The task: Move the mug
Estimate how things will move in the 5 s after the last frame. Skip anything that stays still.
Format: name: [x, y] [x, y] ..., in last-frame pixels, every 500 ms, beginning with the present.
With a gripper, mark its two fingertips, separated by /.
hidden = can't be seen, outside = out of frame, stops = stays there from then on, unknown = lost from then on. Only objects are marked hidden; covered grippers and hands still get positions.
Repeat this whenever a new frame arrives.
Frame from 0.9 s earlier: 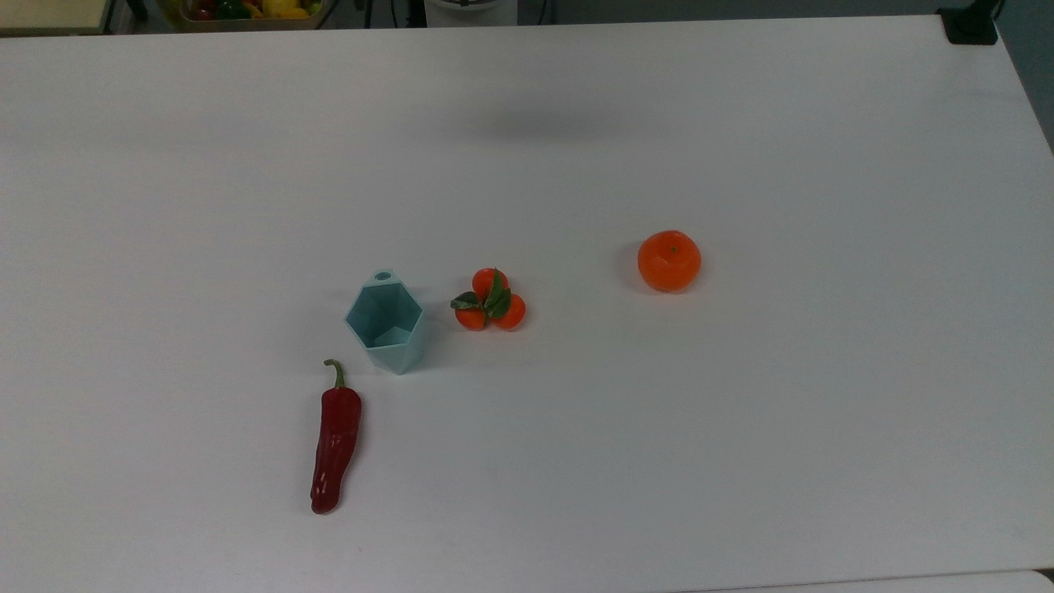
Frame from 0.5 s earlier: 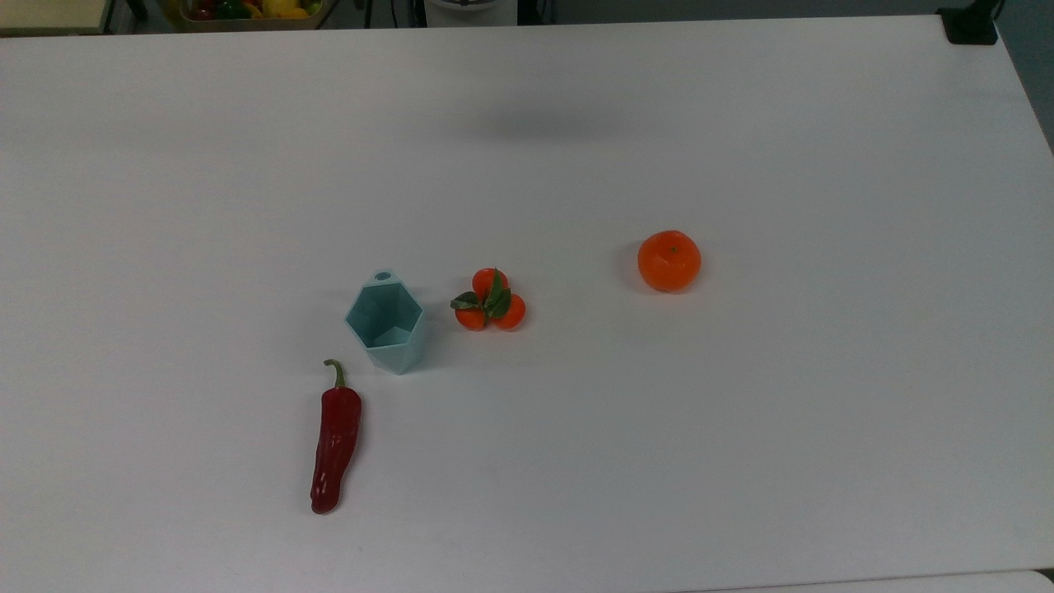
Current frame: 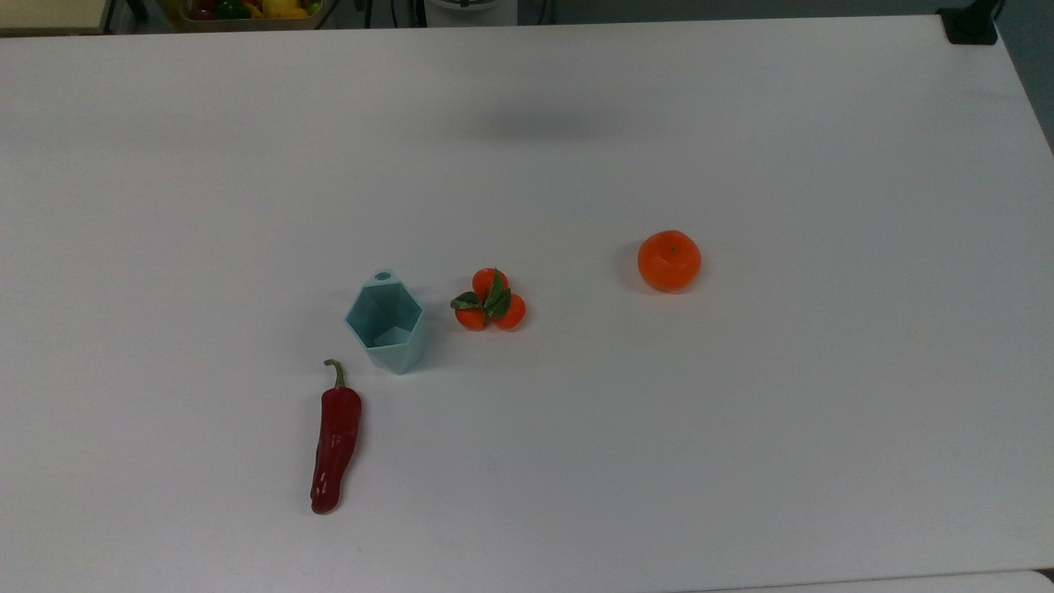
teal hexagonal mug: [387, 323] [387, 323] [387, 323] [387, 323] [387, 323] [387, 323] [387, 323] [385, 327] [382, 317] [376, 258] [379, 134]
black two-finger robot gripper: outside [343, 30]/[448, 26] [320, 127]/[419, 127] [327, 222]/[407, 223] [342, 266]/[401, 266] [352, 287]/[405, 287] [366, 287]/[405, 287] [369, 286]/[402, 286] [364, 276]/[399, 276] [359, 212]/[398, 212] [358, 82]/[402, 83]

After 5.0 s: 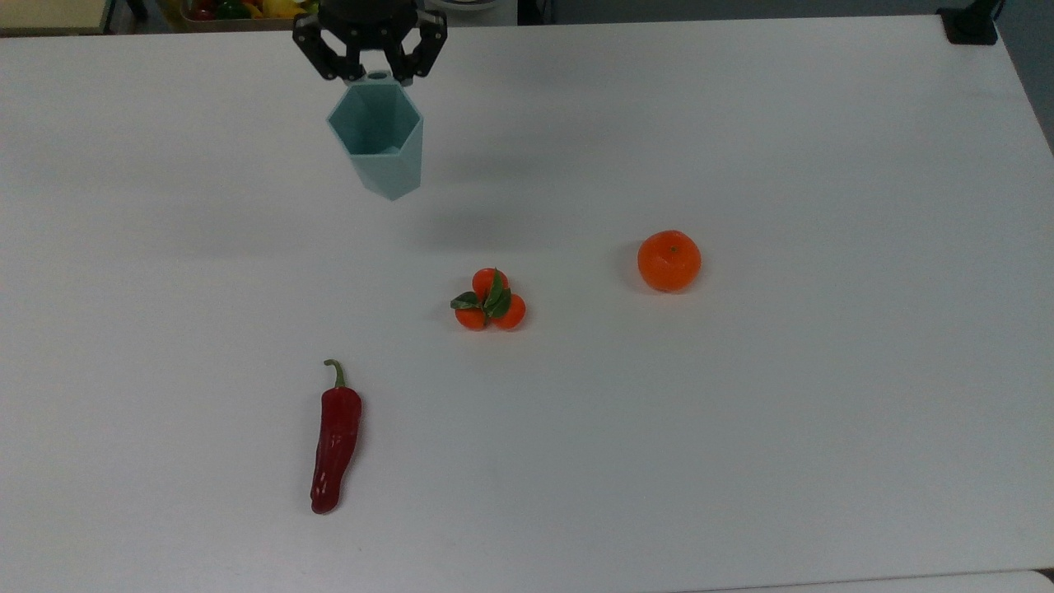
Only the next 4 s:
teal hexagonal mug: [379, 135] [408, 95] [423, 135] [425, 144] stops
black two-finger robot gripper: [357, 82]/[402, 84] [387, 50]/[425, 50] [405, 97]/[436, 96] [406, 108]/[440, 106] [395, 113]/[455, 110] [379, 82]/[459, 81] outside outside [343, 36]/[445, 33]

